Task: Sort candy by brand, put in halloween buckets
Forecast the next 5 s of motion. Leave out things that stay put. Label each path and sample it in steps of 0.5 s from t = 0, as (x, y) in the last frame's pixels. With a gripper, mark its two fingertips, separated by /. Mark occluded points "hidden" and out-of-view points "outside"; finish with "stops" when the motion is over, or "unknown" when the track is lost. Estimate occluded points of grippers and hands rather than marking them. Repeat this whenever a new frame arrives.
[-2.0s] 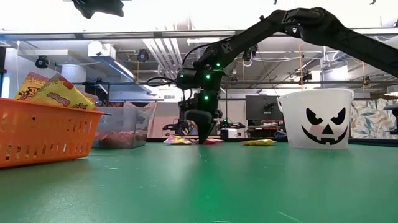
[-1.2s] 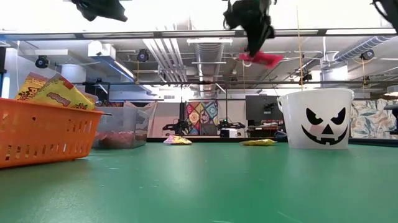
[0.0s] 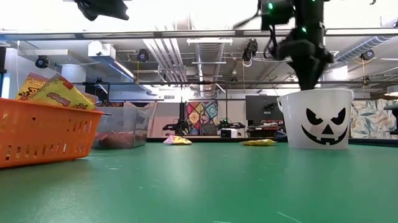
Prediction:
yellow candy packet: (258, 142) (258, 142) (258, 142) (257, 142) (257, 142) (241, 121) (172, 60) (88, 47) (47, 67) hidden hidden
robot's left gripper: (128, 17)/(127, 11) (130, 13)/(129, 7) (130, 13)/(129, 8) (130, 13)/(129, 8) (130, 14)/(129, 8) (130, 14)/(129, 9) (128, 12)/(127, 5) outside outside (133, 2)/outside (138, 5)/(138, 1)
robot's right gripper: (308, 95)/(313, 94) (239, 82)/(245, 82) (244, 120)/(247, 116) (247, 133)/(251, 128) (251, 147)/(254, 143) (248, 140)/(248, 140) (171, 56)/(171, 57) (81, 6)/(81, 7) (48, 88)/(55, 92) (64, 85)/(71, 92) (202, 65)/(198, 70)

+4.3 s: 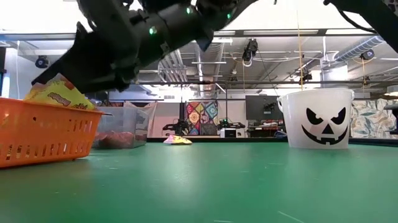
yellow candy packet: (178, 141) (178, 141) (178, 141) (178, 141) (178, 141) (178, 141) (178, 141) (179, 138) (183, 117) (139, 65) (82, 58)
robot's left gripper: (132, 1)/outside (133, 3)/outside (163, 17)/(163, 15) (188, 72)/(188, 72) (189, 110)/(189, 111) (188, 126)/(189, 127) (185, 138)/(187, 141) (186, 143)/(187, 145) (197, 122)/(197, 122) (168, 57)/(168, 57) (50, 28)/(50, 28)
robot's right gripper: (40, 84)/(52, 91) (165, 81)/(160, 89) (224, 28)/(222, 38) (239, 29)/(235, 38) (238, 38)/(235, 46) (238, 38)/(235, 46) (239, 38)/(235, 46) (239, 39)/(235, 47) (245, 42)/(241, 50) (247, 37)/(243, 47) (244, 34)/(241, 44)

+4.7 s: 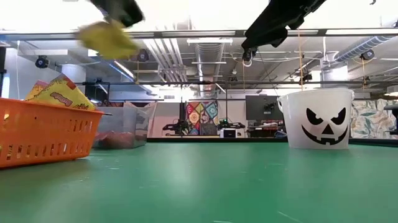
yellow candy packet: (108, 40) (65, 70) (22, 99) stops
robot's left gripper: (119, 29)/(119, 29) (46, 55)/(45, 54) (39, 50)/(16, 32) outside outside (94, 31)/(94, 31) (101, 54)/(100, 54) stops
robot's right gripper: (246, 37)/(243, 46) (243, 32)/(240, 43) (243, 35)/(240, 45) outside/(243, 5) outside outside/(315, 5) outside/(317, 12) stops

